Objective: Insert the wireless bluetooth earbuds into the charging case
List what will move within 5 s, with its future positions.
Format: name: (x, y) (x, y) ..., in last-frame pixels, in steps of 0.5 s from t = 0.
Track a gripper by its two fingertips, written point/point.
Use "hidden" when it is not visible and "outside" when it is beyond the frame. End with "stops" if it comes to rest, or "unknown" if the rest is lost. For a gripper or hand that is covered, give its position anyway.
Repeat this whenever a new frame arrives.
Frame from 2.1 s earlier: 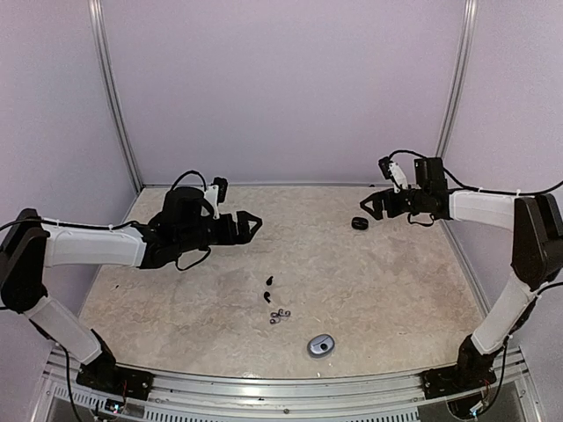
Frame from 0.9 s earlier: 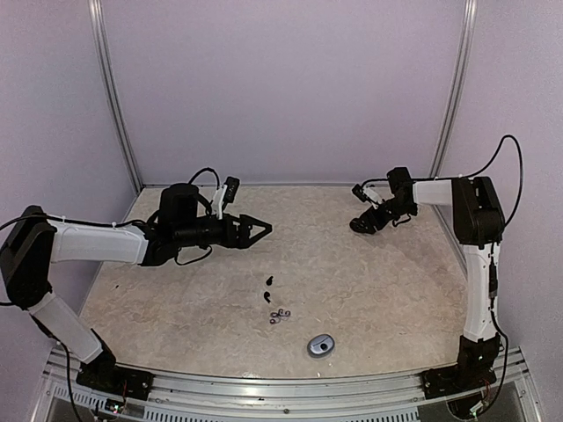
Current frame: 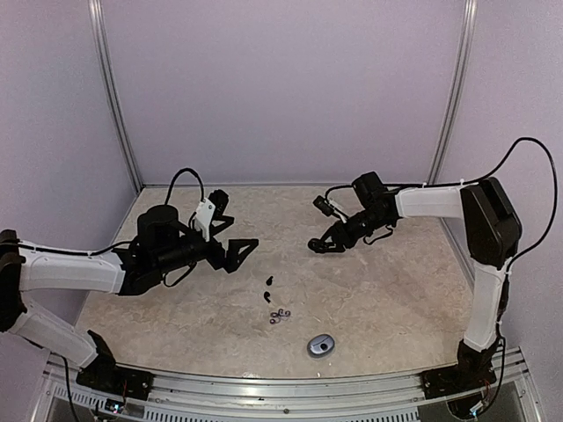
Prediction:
black charging case: (317, 245) (306, 280) (302, 290) (302, 291) (301, 292) (292, 256) (287, 236) (294, 239) (300, 241) stops
robot's left gripper: (233, 221)/(257, 243) (276, 253)/(282, 291) (295, 284)/(293, 313) (296, 289)/(294, 308) (298, 294)/(297, 304) (282, 244)/(284, 254) (278, 234)/(279, 243) (286, 234)/(287, 242) (295, 240)/(295, 248) (296, 239)/(297, 247) (295, 231)/(297, 247)
robot's right gripper: (317, 249)/(322, 245) (307, 285)/(310, 284) (303, 296)/(304, 297) (300, 300)/(301, 302) (299, 300)/(299, 301) (313, 254)/(308, 229) (312, 259)/(309, 234) (306, 261)/(303, 243) (304, 258)/(301, 244) (303, 253)/(302, 244) (304, 252)/(302, 243)

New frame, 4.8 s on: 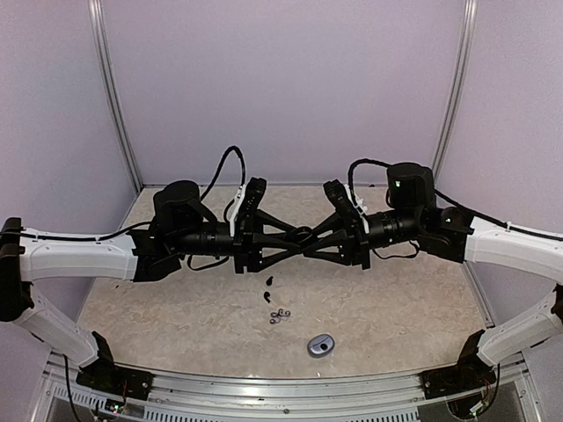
black charging case: (303, 240) (302, 241) (303, 242) (307, 242) (309, 242) (308, 240) (308, 244) (318, 251) (326, 255) (330, 258) (331, 258)
robot's left gripper: (296, 232)/(297, 249) (294, 231)/(296, 245) (296, 236)/(297, 244) (302, 237)/(303, 245) (301, 230)/(303, 247) (300, 227)/(304, 243) (289, 208)/(294, 224) (273, 218)/(280, 232) (259, 257)/(269, 262) (266, 262)/(277, 267) (265, 275)/(275, 279)
robot's right gripper: (304, 252)/(302, 243) (304, 253)/(303, 244) (304, 256)/(303, 243) (304, 258)/(302, 244) (304, 256)/(302, 247) (303, 254)/(303, 245) (306, 261)/(305, 251) (316, 269)/(315, 260) (326, 271)/(326, 262) (329, 274)/(329, 265) (330, 273)/(331, 265)

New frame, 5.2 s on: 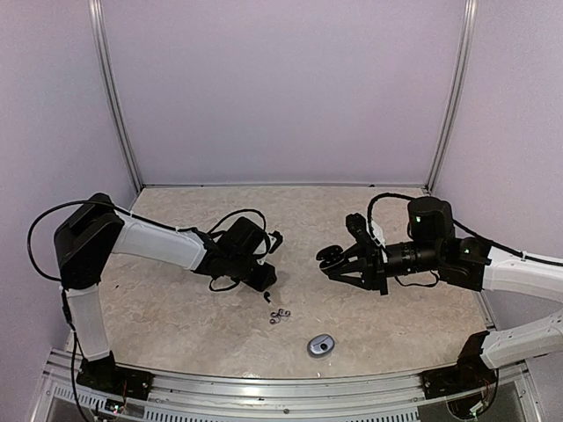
black charging case: (332, 258) (332, 258) (332, 258) (328, 267) (323, 281) (318, 295) (315, 300) (311, 300) (315, 299) (320, 299) (324, 298)
robot's left gripper: (266, 276)/(274, 281) (264, 278)/(270, 282) (259, 279)/(262, 282) (259, 272)/(261, 278) (268, 292)/(269, 300) (282, 302)/(281, 309) (290, 308)/(288, 315) (294, 312)/(293, 319) (298, 306)/(297, 313) (297, 304)/(295, 312) (290, 309)/(288, 316)
robot's right gripper: (330, 274)/(331, 265) (330, 273)/(331, 264) (330, 273)/(331, 264) (326, 283)/(327, 274) (320, 303)/(318, 295) (319, 315)/(316, 306) (317, 315)/(314, 306) (315, 317)/(312, 308) (314, 321)/(311, 312) (317, 317)/(313, 307) (325, 316)/(322, 305)

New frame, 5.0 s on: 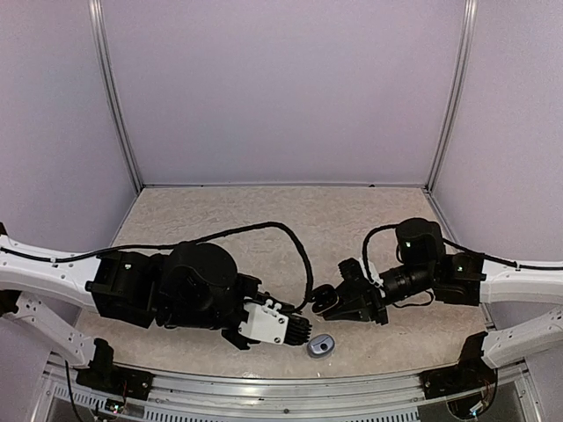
black charging case: (324, 299) (324, 298) (320, 300) (310, 300) (309, 303) (307, 303) (304, 303) stops
robot's right gripper: (324, 317)/(322, 306) (324, 317)/(321, 304) (317, 312)/(315, 299) (312, 316)/(311, 305) (311, 321)/(310, 311) (309, 323)/(308, 313) stops

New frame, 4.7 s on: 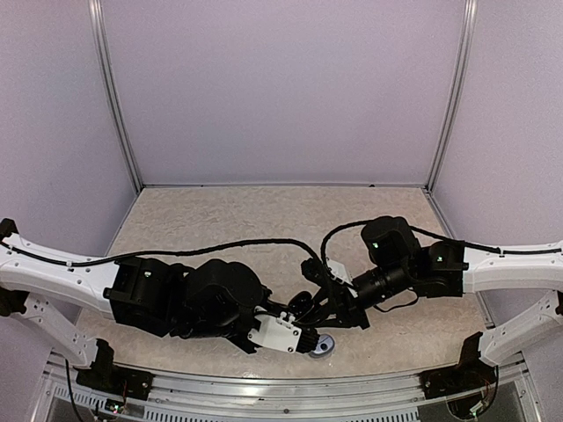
black charging case: (302, 306) (301, 305) (300, 304) (299, 300) (298, 296) (301, 287) (308, 278) (314, 274) stops
robot's left gripper: (288, 311)/(286, 317) (288, 311)/(286, 318) (289, 316)/(287, 322) (294, 312)/(290, 321) (297, 302)/(290, 321) (305, 292)/(298, 319) (278, 250)/(280, 279) (277, 242)/(280, 276) (291, 249)/(293, 288) (298, 248)/(301, 285) (304, 251)/(307, 286)
robot's right gripper: (306, 323)/(305, 314) (305, 323)/(304, 314) (304, 324)/(303, 316) (304, 319)/(303, 312) (302, 313)/(301, 305) (302, 303)/(301, 295) (308, 296)/(307, 287) (314, 294)/(311, 283) stops

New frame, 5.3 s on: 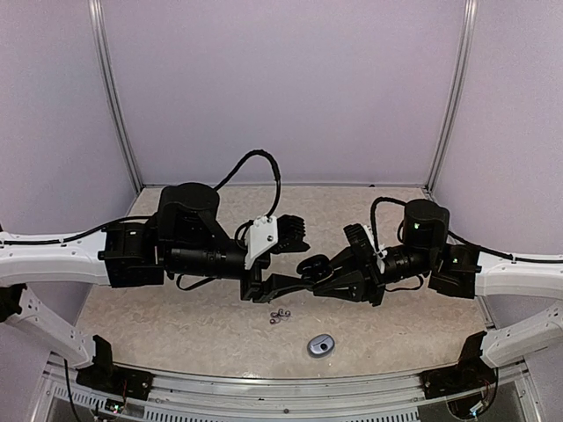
black charging case: (315, 271) (319, 265) (323, 259) (340, 246) (342, 249) (342, 252) (342, 252) (341, 253) (340, 254) stops
robot's left gripper: (307, 248)/(311, 283) (309, 235)/(316, 286) (286, 210)/(304, 259) (239, 218)/(264, 224) (252, 273)/(269, 278) (260, 291)/(280, 300) (249, 287)/(264, 294) (245, 281)/(263, 286) (238, 284)/(253, 289) (239, 290)/(257, 296) (248, 284)/(267, 291)
robot's right gripper: (314, 292)/(311, 280) (316, 290)/(313, 278) (320, 278)/(318, 266) (335, 262)/(336, 251) (337, 267)/(337, 258) (337, 268)/(337, 258) (337, 268)/(337, 259) (336, 269)/(337, 260) (336, 271)/(336, 261) stops

